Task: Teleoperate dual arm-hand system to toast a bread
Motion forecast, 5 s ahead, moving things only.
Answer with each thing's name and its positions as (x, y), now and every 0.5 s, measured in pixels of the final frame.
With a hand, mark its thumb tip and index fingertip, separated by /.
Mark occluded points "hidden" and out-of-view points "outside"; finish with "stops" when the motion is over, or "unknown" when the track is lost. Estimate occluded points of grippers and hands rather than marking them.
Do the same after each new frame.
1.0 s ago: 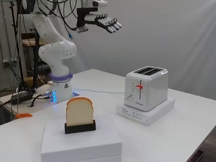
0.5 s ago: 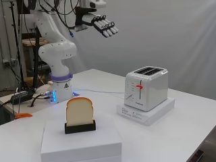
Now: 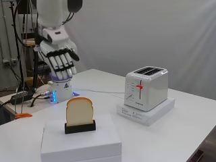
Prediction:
slice of toy bread: (80, 114) (80, 114) (78, 113) (101, 85) (125, 67) (139, 66) (153, 65) (152, 72) (152, 75) (152, 75) (151, 78)
five-fingered robot hand: (78, 60)/(75, 73) (81, 81)/(82, 97) (75, 99)/(76, 110) (96, 77)/(97, 79) (124, 57)/(126, 56) (140, 56)/(143, 54) (157, 55)/(160, 53) (159, 57)/(165, 56) (150, 67)/(157, 70) (145, 75)/(149, 86) (138, 88)/(144, 107)

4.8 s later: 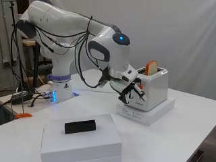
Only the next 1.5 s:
slice of toy bread: (152, 75) (151, 82) (151, 85) (151, 85)
red toaster lever: (139, 87) (139, 94) hidden (138, 97)
five-fingered robot hand: (140, 81)/(146, 100) (136, 98)/(142, 117) (140, 87)/(146, 104) (137, 44)/(145, 53)

